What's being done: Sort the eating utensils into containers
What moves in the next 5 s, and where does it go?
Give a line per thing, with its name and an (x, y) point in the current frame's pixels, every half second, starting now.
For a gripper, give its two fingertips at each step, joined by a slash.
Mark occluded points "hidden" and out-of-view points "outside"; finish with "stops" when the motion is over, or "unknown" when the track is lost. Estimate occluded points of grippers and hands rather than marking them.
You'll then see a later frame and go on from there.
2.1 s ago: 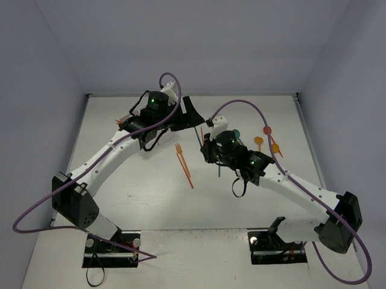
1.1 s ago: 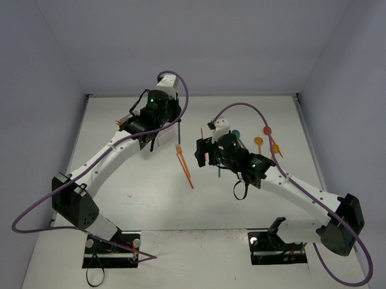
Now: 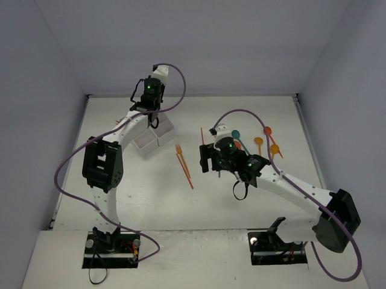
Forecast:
teal chopstick: (219, 160) (219, 160) (218, 160) (213, 155) (206, 144) (198, 135) (190, 129) (171, 114) hidden (160, 108) (160, 108)
robot's left gripper: (153, 89)/(156, 89) (144, 96)/(159, 98) (139, 116)/(157, 115) (152, 136)/(169, 132) (182, 124)/(196, 120) (193, 122)/(203, 119) (198, 120)/(200, 120) (165, 89)/(167, 90) (153, 79)/(155, 79) (151, 85)/(156, 86) (141, 88)/(157, 89)
robot's right gripper: (201, 162)/(219, 157) (208, 159)/(223, 157) (214, 166)/(223, 166) (217, 166)/(218, 166) (207, 150)/(208, 149) (203, 149)/(205, 149) (196, 149)/(206, 144) (194, 152)/(213, 144) (197, 155)/(216, 148) (199, 156)/(215, 151) (198, 156)/(210, 154)

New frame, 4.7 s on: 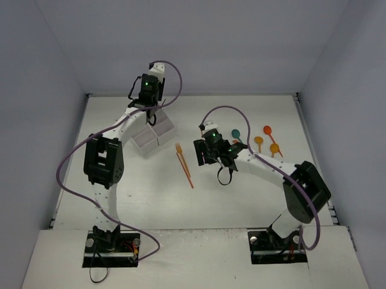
red-orange chopstick: (203, 144) (203, 144) (202, 144) (198, 128) (197, 125) (196, 124) (184, 124) hidden hidden (160, 107) (160, 107)
robot's left gripper: (149, 89)/(157, 90) (137, 86)/(154, 86) (142, 117)/(158, 114) (166, 122)/(181, 117) (186, 117)/(200, 112) (198, 116)/(200, 116) (178, 101)/(180, 101) (153, 79)/(155, 80) (149, 86)/(154, 86) (135, 81)/(155, 83) (130, 110)/(151, 110)
robot's right gripper: (200, 159)/(213, 155) (199, 157)/(210, 155) (203, 153)/(205, 152) (207, 141)/(208, 141) (203, 142)/(205, 141) (201, 143)/(204, 142) (196, 144)/(213, 138) (200, 148)/(217, 142) (198, 151)/(214, 145) (189, 170)/(203, 163) (184, 185)/(195, 180)

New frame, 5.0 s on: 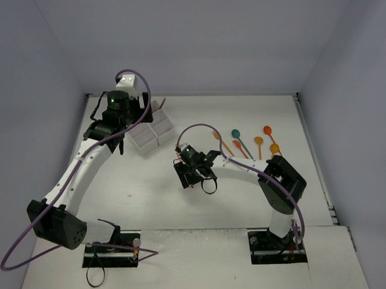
red-orange chopstick: (185, 171) (185, 171) (182, 173) (173, 138) (175, 140) (175, 136) (166, 120) hidden (160, 107) stops
robot's left gripper: (130, 110)/(151, 110) (126, 122)/(147, 121) (129, 128)/(150, 126) (145, 130)/(163, 125) (163, 125)/(179, 122) (177, 123)/(179, 122) (163, 97)/(165, 97) (150, 78)/(153, 78) (149, 91)/(152, 91) (134, 83)/(153, 85) (126, 109)/(147, 108)
robot's right gripper: (184, 185)/(195, 180) (185, 183)/(191, 180) (184, 185)/(186, 184) (178, 158)/(180, 157) (180, 155)/(181, 154) (179, 153)/(184, 151) (184, 156)/(205, 149) (206, 152)/(228, 148) (222, 149)/(244, 149) (240, 151)/(260, 153) (210, 162)/(226, 159)

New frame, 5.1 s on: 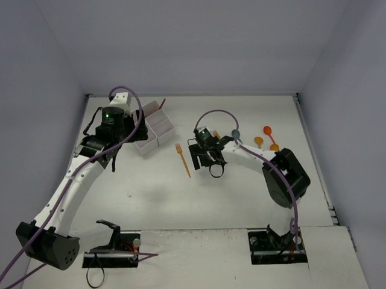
yellow-orange plastic fork: (183, 160) (180, 161) (179, 160) (179, 160) (179, 160) hidden hidden hidden hidden (166, 117) (165, 119)
robot's left gripper: (126, 130)/(146, 129) (123, 146)/(143, 143) (142, 153)/(160, 151) (171, 151)/(184, 152) (177, 157)/(184, 158) (176, 150)/(178, 150) (173, 99)/(175, 100) (170, 96)/(172, 98) (167, 106)/(169, 107) (163, 112)/(166, 114) (153, 104)/(166, 110)
robot's right gripper: (198, 167)/(212, 162) (182, 169)/(194, 164) (197, 163)/(208, 160) (226, 153)/(239, 153) (232, 157)/(246, 157) (233, 157)/(247, 157) (233, 157)/(247, 157) (234, 156)/(248, 156) (234, 156)/(248, 157) (234, 158)/(248, 159) (226, 150)/(240, 150)

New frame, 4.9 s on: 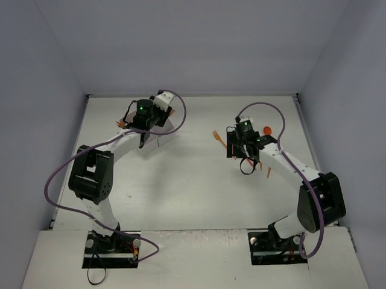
yellow-orange plastic fork: (224, 144) (224, 144) (222, 144) (210, 148) (201, 141) (200, 141) (200, 140) (200, 140) (199, 138) (188, 129) (164, 102)
robot's left gripper: (158, 109)/(166, 114) (140, 102)/(160, 106) (129, 128)/(150, 131) (151, 136)/(170, 137) (178, 129)/(195, 131) (189, 130)/(203, 131) (195, 128)/(200, 128) (196, 131)/(204, 131) (201, 130)/(203, 130) (188, 121)/(190, 121) (168, 92)/(170, 92)
robot's right gripper: (230, 153)/(243, 153) (220, 146)/(232, 146) (221, 146)/(224, 145) (211, 152)/(213, 151) (200, 141)/(202, 140) (198, 142)/(200, 141) (198, 140)/(199, 140) (198, 141)/(199, 140) (197, 141)/(200, 140) (200, 145)/(214, 141) (223, 142)/(238, 140)

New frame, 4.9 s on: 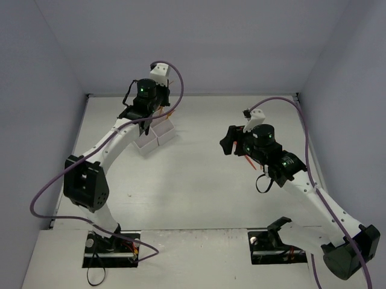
yellow-orange plastic fork: (164, 101) (162, 106) (164, 114) (165, 118) (165, 118) (165, 118) (165, 118) (165, 118) (165, 118) (165, 118) hidden
red-orange plastic fork: (244, 154) (244, 154) (244, 154) (244, 154) (244, 154) (244, 155) (234, 154) (203, 145) (196, 142) (192, 141) (192, 143)
robot's left gripper: (168, 91)/(170, 92) (168, 97)/(170, 98) (166, 108)/(169, 110) (157, 105)/(168, 109) (138, 100)/(159, 103) (128, 134)/(148, 136) (132, 138)/(152, 138) (157, 143)/(174, 144) (179, 143)/(196, 147) (175, 134)/(192, 136) (181, 135)/(195, 136)
robot's right gripper: (221, 142)/(236, 140) (228, 144)/(244, 142) (231, 145)/(248, 144) (236, 149)/(253, 150) (237, 155)/(252, 157) (236, 157)/(250, 159) (234, 157)/(235, 157) (204, 150)/(205, 150) (190, 145)/(192, 145) stops

